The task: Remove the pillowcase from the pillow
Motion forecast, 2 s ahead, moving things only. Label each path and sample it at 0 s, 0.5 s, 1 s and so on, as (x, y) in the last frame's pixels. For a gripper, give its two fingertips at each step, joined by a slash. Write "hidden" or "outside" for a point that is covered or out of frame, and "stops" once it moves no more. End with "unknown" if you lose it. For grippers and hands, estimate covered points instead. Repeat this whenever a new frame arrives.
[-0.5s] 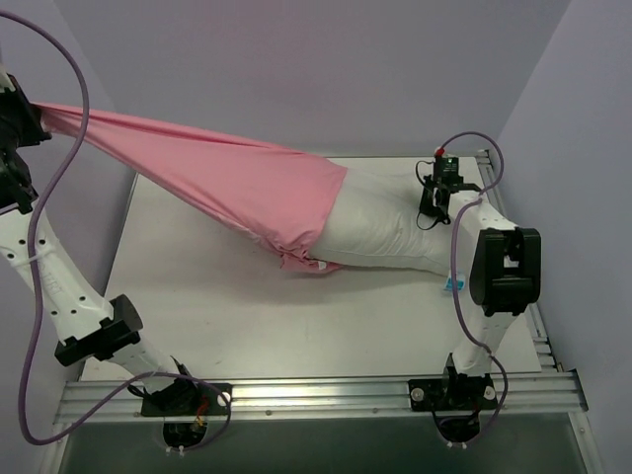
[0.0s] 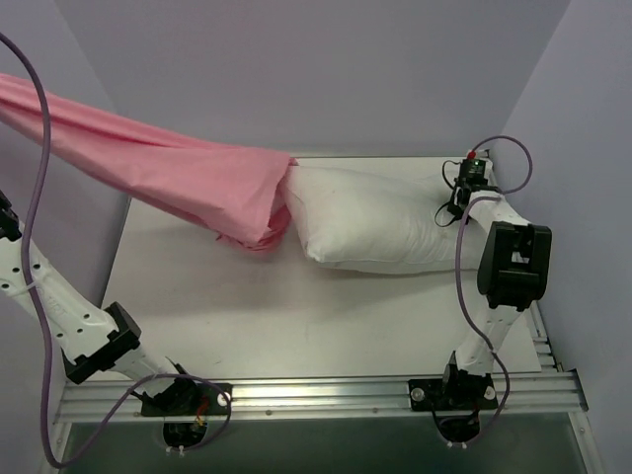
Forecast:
pink pillowcase: (178, 176) (108, 230) (160, 274) stops
white pillow: (386, 219) (383, 232) (382, 236) stops
robot's left gripper: outside (44, 86)/(44, 86) (140, 245)/(161, 250) (122, 283)/(157, 294) (107, 301)/(147, 308)
robot's right gripper: (459, 215)/(459, 215) (458, 217)/(458, 217) (452, 215)/(452, 215) (452, 214)/(453, 214) (440, 214)/(472, 229)

